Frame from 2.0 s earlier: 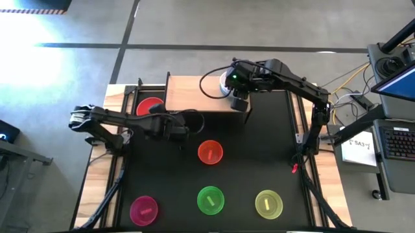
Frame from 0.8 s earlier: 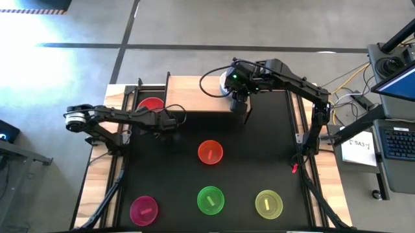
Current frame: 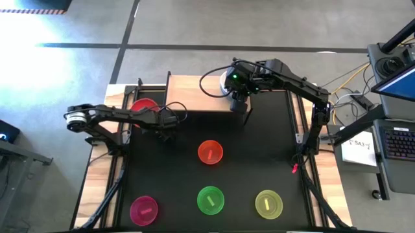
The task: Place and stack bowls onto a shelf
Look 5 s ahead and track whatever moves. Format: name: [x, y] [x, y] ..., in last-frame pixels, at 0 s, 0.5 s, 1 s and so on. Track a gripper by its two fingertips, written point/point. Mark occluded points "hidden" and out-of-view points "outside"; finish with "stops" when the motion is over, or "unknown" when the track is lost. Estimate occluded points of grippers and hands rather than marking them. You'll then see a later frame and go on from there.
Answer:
red bowl: [145, 113] [152, 125] [162, 138] [180, 151] [198, 164] [206, 170] [208, 170] [210, 170] [212, 170] [214, 157] [216, 143]
robot's left gripper: [157, 122]/[157, 123] [160, 125]/[160, 125] [172, 150]/[172, 150] [187, 161]/[187, 161] [193, 174]/[193, 174] [194, 182]/[194, 182] [199, 177]/[199, 177] [200, 176]/[200, 176] [203, 168]/[201, 173] [210, 150]/[208, 162] [211, 131]/[213, 146]
robot's right gripper: [232, 95]/[233, 91] [232, 95]/[233, 91] [228, 110]/[228, 106] [227, 136]/[225, 132] [225, 151]/[223, 149] [223, 158]/[218, 152] [224, 170]/[217, 164] [223, 173]/[218, 169] [226, 175]/[225, 174] [220, 167]/[220, 167] [220, 151]/[220, 151]

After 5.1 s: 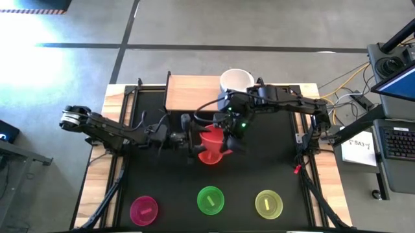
red bowl: [216, 140] [218, 128] [229, 118] [236, 112] [241, 78] [241, 74] [240, 78] stops
robot's left gripper: [211, 130]/[213, 145] [210, 117]/[213, 133] [203, 102]/[210, 116] [198, 95]/[207, 109] [192, 92]/[202, 105] [192, 92]/[202, 105] [181, 88]/[194, 99] [182, 98]/[194, 108] [191, 118]/[202, 130] [195, 127]/[205, 137] [194, 136]/[204, 145]
robot's right gripper: [220, 149]/[220, 149] [217, 140]/[217, 140] [220, 130]/[220, 130] [225, 121]/[225, 121] [232, 90]/[232, 90] [230, 88]/[230, 88] [231, 92]/[233, 88] [232, 89]/[235, 82] [234, 89]/[237, 83] [237, 92]/[241, 87] [237, 92]/[240, 87]

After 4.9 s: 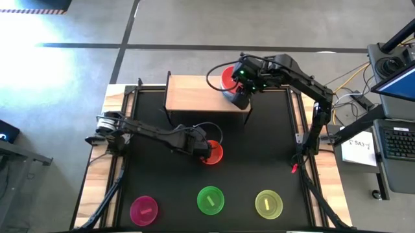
orange translucent bowl: [210, 152] [210, 152] [210, 152] [208, 157] [202, 131] [195, 103] [190, 88] stops
robot's left gripper: [193, 134]/[203, 144] [196, 139]/[206, 147] [200, 146]/[205, 150] [203, 147]/[203, 147] [198, 128]/[198, 128] [190, 95]/[190, 95] [184, 85]/[184, 85] [187, 84]/[187, 84] [185, 81]/[185, 82] [184, 78]/[188, 81] [194, 105]/[197, 110]
robot's right gripper: [237, 92]/[241, 87] [238, 94]/[240, 89] [237, 94]/[240, 88] [237, 93]/[240, 89] [236, 92]/[238, 88] [236, 92]/[238, 88] [236, 92]/[238, 88] [236, 93]/[239, 88] [236, 93]/[239, 88] [237, 93]/[239, 88] [233, 107]/[234, 102]

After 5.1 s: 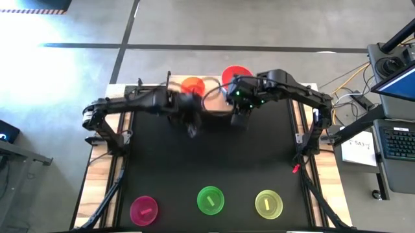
green translucent bowl: [211, 200] [211, 200] [211, 200] [211, 200] [210, 200] [205, 199] [201, 180] [198, 141] [195, 102] [193, 88] [192, 90]
robot's left gripper: [197, 115]/[199, 120] [196, 158]/[198, 163] [201, 177]/[203, 183] [205, 186]/[206, 191] [204, 185]/[206, 190] [203, 188]/[203, 188] [198, 158]/[198, 158] [185, 90]/[185, 90] [185, 80]/[185, 80] [184, 81]/[184, 81] [181, 81]/[184, 83]
robot's right gripper: [232, 111]/[233, 106] [232, 131]/[233, 125] [237, 151]/[238, 145] [248, 165]/[249, 159] [251, 169]/[252, 164] [252, 168]/[253, 163] [254, 167]/[255, 161] stops

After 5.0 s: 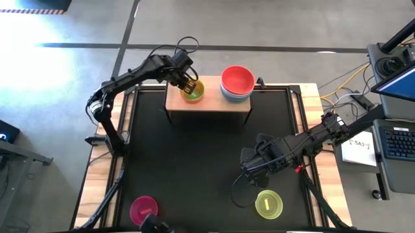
yellow translucent bowl: [268, 205] [268, 205] [268, 205] [268, 205] [265, 206] [252, 194] [224, 163] [209, 140] [209, 139] [208, 136] [208, 131]
robot's left gripper: [181, 81]/[184, 83] [180, 80]/[185, 84] [193, 106]/[196, 112] [195, 123]/[198, 130] [195, 125]/[198, 131] [195, 132]/[198, 139] [189, 135]/[192, 142] [195, 132]/[198, 139] [195, 120]/[199, 127] [196, 119]/[200, 125] [196, 117]/[200, 123]
robot's right gripper: [254, 165]/[255, 159] [255, 166]/[256, 161] [267, 189]/[268, 184] [268, 196]/[268, 191] [266, 196]/[266, 191] [250, 193]/[250, 193] [227, 151]/[227, 151] [218, 129]/[218, 129] [217, 126]/[217, 126] [218, 124]/[218, 124] [219, 119]/[219, 119]

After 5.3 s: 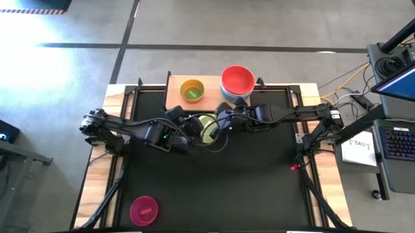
yellow translucent bowl: [207, 129] [208, 133] [208, 135] [204, 131] [197, 93] [193, 85] [191, 87] stops
robot's left gripper: [198, 117]/[202, 123] [200, 119]/[201, 120] [200, 123]/[200, 123] [199, 116]/[199, 116] [188, 80]/[188, 80] [183, 76]/[183, 76] [184, 81]/[185, 81] [180, 79]/[183, 81] [186, 93]/[190, 96] [176, 151]/[179, 156] [157, 200]/[161, 204]
robot's right gripper: [216, 117]/[216, 117] [215, 121]/[215, 121] [213, 131]/[214, 128] [218, 125]/[221, 116] [230, 123]/[234, 114] [234, 127]/[237, 118] [236, 128]/[239, 118] [237, 128]/[239, 118] [239, 128]/[241, 119] [241, 130]/[242, 121] [241, 133]/[243, 124]

